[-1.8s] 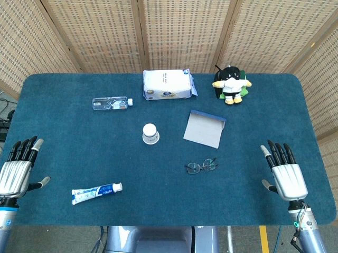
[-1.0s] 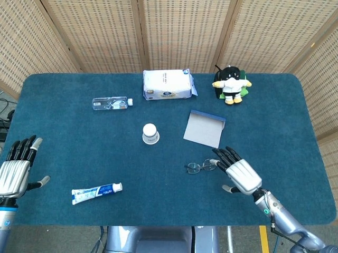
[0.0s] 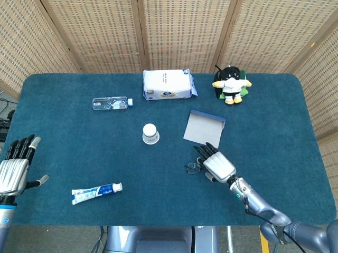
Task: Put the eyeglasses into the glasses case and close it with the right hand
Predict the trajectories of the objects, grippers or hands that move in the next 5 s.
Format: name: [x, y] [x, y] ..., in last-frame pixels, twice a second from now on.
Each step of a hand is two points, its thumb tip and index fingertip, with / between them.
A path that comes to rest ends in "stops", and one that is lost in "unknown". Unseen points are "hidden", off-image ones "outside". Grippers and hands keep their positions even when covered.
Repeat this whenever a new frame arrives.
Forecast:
thin-framed eyeglasses: [201, 167] [201, 167] [202, 166] [199, 160] [197, 143] [203, 125] stops
left robot hand: [48, 176]/[40, 138] [49, 176]/[40, 138] [49, 176]/[40, 138] [48, 176]/[39, 137] [47, 173]/[37, 135] [46, 170]/[36, 132] stops
right robot hand: [205, 173]/[198, 161] [205, 171]/[199, 161] [204, 170]/[199, 162] [200, 164]/[197, 157] [199, 149]/[194, 138] [205, 134]/[201, 117] [206, 132]/[203, 115] [204, 132]/[202, 115] [204, 134]/[198, 102] [208, 137]/[200, 106] [206, 132]/[197, 104]

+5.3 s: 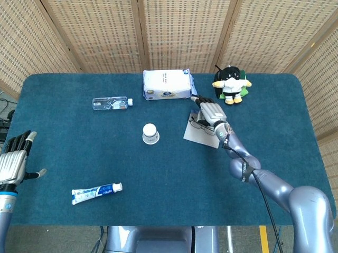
thin-framed eyeglasses: [204, 125] [204, 126] [208, 138] [217, 152] [219, 155] [219, 155] [219, 155] [219, 155] [219, 155] [220, 155] [221, 149]
blue folding glasses case: [204, 129] [204, 130] [210, 142] [219, 156] [221, 160] [221, 160] [221, 160] [221, 160] [221, 160] [221, 159] [221, 151]
left robot hand: [46, 170]/[36, 132] [45, 169]/[34, 132] [47, 170]/[37, 133] [50, 172]/[41, 135] [51, 173]/[43, 136] stops
right robot hand: [199, 122]/[192, 98] [199, 124]/[193, 106] [203, 134]/[195, 121] [217, 147]/[207, 135] [225, 154]/[214, 133] [227, 169]/[213, 143] [223, 178]/[210, 157] [218, 179]/[208, 165] [218, 178]/[208, 167] [218, 176]/[208, 167] [218, 167]/[209, 158]

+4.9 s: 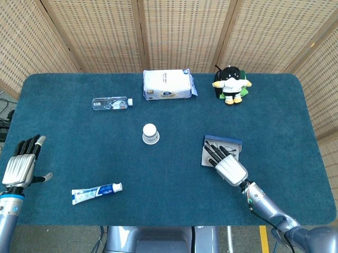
thin-framed eyeglasses: [221, 149] [220, 147] [220, 149] [219, 155] [222, 163] [224, 164] hidden hidden hidden hidden hidden
blue folding glasses case: [221, 152] [222, 148] [222, 149] [221, 154] [224, 163] [226, 165] [222, 163] stops
right robot hand: [218, 169]/[209, 160] [219, 162]/[211, 151] [220, 162]/[214, 153] [223, 165]/[218, 156] [229, 172]/[223, 164] [226, 172]/[220, 164] [220, 169]/[216, 162] [217, 167]/[210, 157] [218, 166]/[206, 149] [226, 166]/[212, 148] [225, 167]/[213, 155]

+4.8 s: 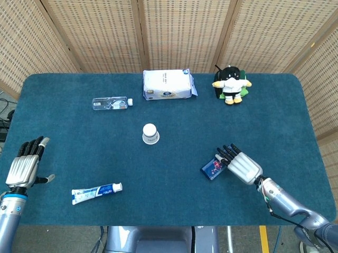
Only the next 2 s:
right robot hand: [228, 167]/[216, 155] [220, 167]/[208, 153] [216, 167]/[204, 154] [213, 165]/[206, 159] [214, 167]/[208, 160]

